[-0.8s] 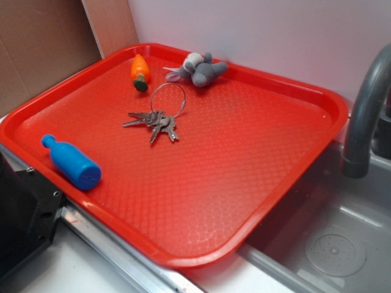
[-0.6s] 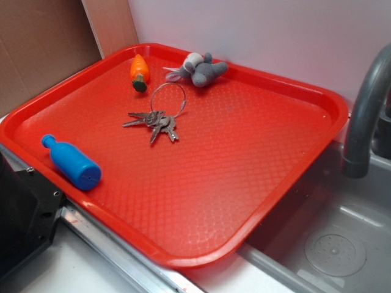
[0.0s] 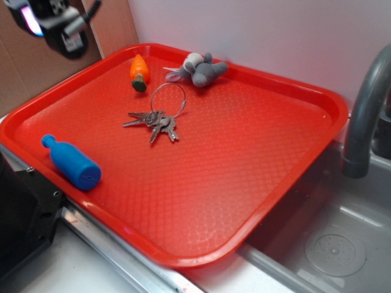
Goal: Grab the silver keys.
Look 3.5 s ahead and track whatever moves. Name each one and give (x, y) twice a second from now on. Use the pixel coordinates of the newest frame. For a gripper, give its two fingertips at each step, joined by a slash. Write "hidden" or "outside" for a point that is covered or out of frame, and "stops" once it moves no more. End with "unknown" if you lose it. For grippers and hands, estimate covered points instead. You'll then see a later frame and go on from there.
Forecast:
silver keys on a ring: (159, 116) (159, 116) (159, 116) (159, 116) (159, 116) (159, 116) (159, 116) (135, 100)
robot's right gripper: (46, 39)/(76, 53) (70, 57)/(96, 71) (90, 65)/(115, 78) (137, 85)/(159, 97) (154, 96)/(176, 109) (163, 103)/(177, 110) (167, 105)/(173, 108) (139, 87)/(145, 90)

